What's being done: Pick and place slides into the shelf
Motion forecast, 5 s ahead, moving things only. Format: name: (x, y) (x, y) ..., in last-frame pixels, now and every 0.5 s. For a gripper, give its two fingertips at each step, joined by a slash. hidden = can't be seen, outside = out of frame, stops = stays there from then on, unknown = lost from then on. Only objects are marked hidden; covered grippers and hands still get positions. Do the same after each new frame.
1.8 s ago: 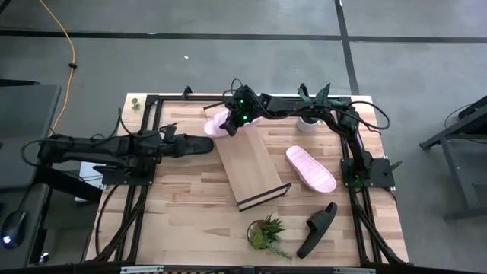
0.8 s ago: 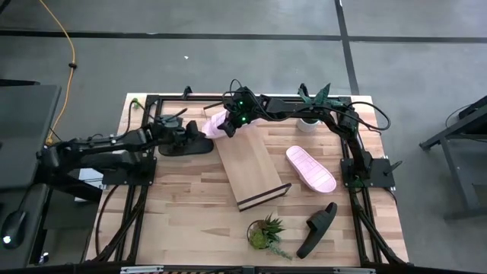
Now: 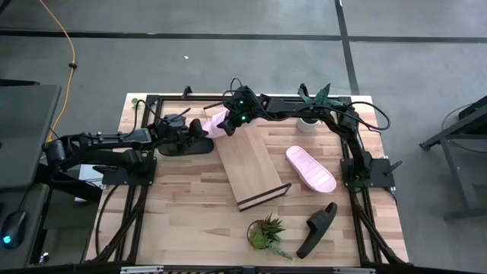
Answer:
robot's right gripper: (217, 127)/(219, 125) (217, 126)/(219, 125) (219, 126)/(220, 125) (220, 125)/(222, 123) (222, 123)/(224, 121) (224, 122)/(226, 120) (230, 116)/(232, 114) (229, 120)/(231, 118) (231, 126)/(233, 125) (241, 137)/(242, 135) (245, 138)/(245, 138)

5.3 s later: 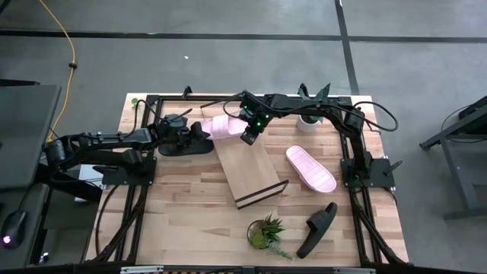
robot's left gripper: (204, 139)/(209, 136) (204, 140)/(210, 136) (204, 140)/(210, 136) (204, 140)/(210, 136) (204, 141)/(210, 137) (205, 142)/(210, 139) (206, 148)/(211, 146) (210, 150)/(212, 149) (211, 160)/(211, 161) (207, 158)/(206, 159) (198, 149)/(198, 151)
robot's right gripper: (247, 138)/(247, 137) (249, 132)/(249, 132) (247, 129)/(247, 129) (246, 130)/(246, 130) (246, 127)/(246, 127) (243, 126)/(243, 126) (241, 130)/(241, 130) (240, 126)/(240, 126) (262, 137)/(262, 137) (284, 151)/(284, 151) (303, 164)/(303, 164)

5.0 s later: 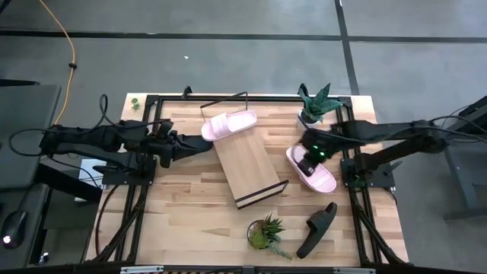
robot's left gripper: (198, 149)/(198, 151) (199, 146)/(200, 147) (207, 150)/(209, 151) (209, 150)/(210, 151) (209, 156)/(210, 158) (208, 164)/(208, 166) stops
robot's right gripper: (303, 164)/(303, 164) (321, 184)/(322, 182) (327, 188)/(329, 182) (321, 188)/(323, 182) (320, 188)/(325, 183) (327, 178)/(332, 177) (328, 176)/(333, 175) (323, 190)/(329, 187) (318, 192)/(323, 188) (317, 190)/(321, 184) (315, 194)/(320, 187)

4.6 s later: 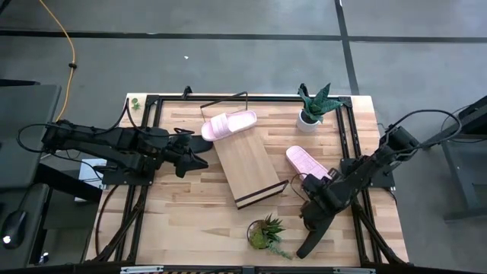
pink slide sandal: (312, 168) (312, 168) (312, 168) (312, 168) (312, 168) (312, 168) (311, 168) (309, 168) (308, 172) (306, 175) (304, 177)
black slide sandal: (317, 230) (317, 230) (317, 230) (317, 230) (317, 230) (318, 231) (323, 236) (330, 241) stops
robot's left gripper: (207, 164)/(208, 166) (206, 165)/(207, 168) (206, 167)/(207, 169) (206, 167)/(207, 169) (205, 168)/(206, 170) (204, 171)/(204, 173) stops
robot's right gripper: (317, 190)/(322, 185) (315, 196)/(321, 189) (311, 201)/(317, 194) (310, 201)/(315, 194) (314, 201)/(322, 191) (315, 195)/(323, 185) (317, 191)/(324, 182) (319, 184)/(326, 176) (323, 185)/(326, 182) (317, 190)/(319, 189) (317, 192)/(317, 191)

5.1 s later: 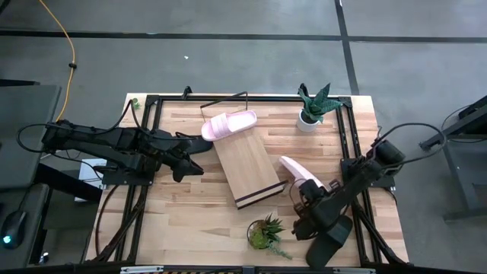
pink slide sandal: (304, 177) (299, 169) (297, 142) (288, 97) (254, 90) (220, 82) (213, 77) (208, 72) (205, 71) (200, 73) (198, 75)
robot's left gripper: (202, 171)/(203, 173) (204, 168)/(205, 170) (207, 162)/(208, 164) (212, 145)/(213, 147) (221, 127)/(220, 129) (219, 118)/(217, 124) (214, 107)/(211, 114) stops
robot's right gripper: (317, 191)/(318, 191) (318, 183)/(318, 182) (316, 159)/(316, 158) (306, 125)/(307, 125) (279, 124)/(280, 124) (250, 110)/(250, 110) (234, 105)/(234, 105) (233, 100)/(233, 100) (232, 102)/(232, 102) (224, 109)/(224, 109) (224, 106)/(224, 106)

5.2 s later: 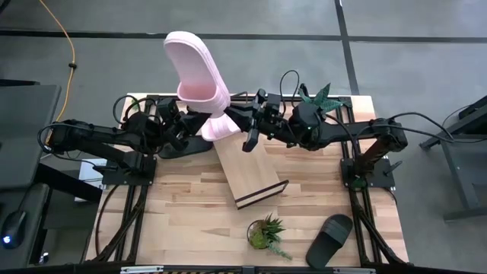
pink slide sandal: (198, 75) (206, 75) (224, 86) (247, 117) (250, 132) (250, 136) (250, 139) (255, 139) (269, 136) (261, 140) (246, 140)
robot's left gripper: (213, 109)/(212, 110) (213, 107)/(213, 108) (224, 118)/(223, 118) (228, 137)/(228, 137) (225, 148)/(225, 149) (225, 149)/(225, 150) (224, 151)/(224, 151) (224, 148)/(225, 152) (224, 146)/(225, 151) (218, 146)/(217, 150) (211, 146)/(211, 150)
robot's right gripper: (225, 106)/(225, 106) (233, 101)/(236, 96) (257, 100)/(261, 92) (285, 104)/(287, 95) (284, 122)/(285, 112) (271, 131)/(272, 120) (272, 127)/(273, 123) (276, 122)/(277, 118) (298, 115)/(300, 112) (273, 128)/(275, 126) (267, 126)/(268, 125)

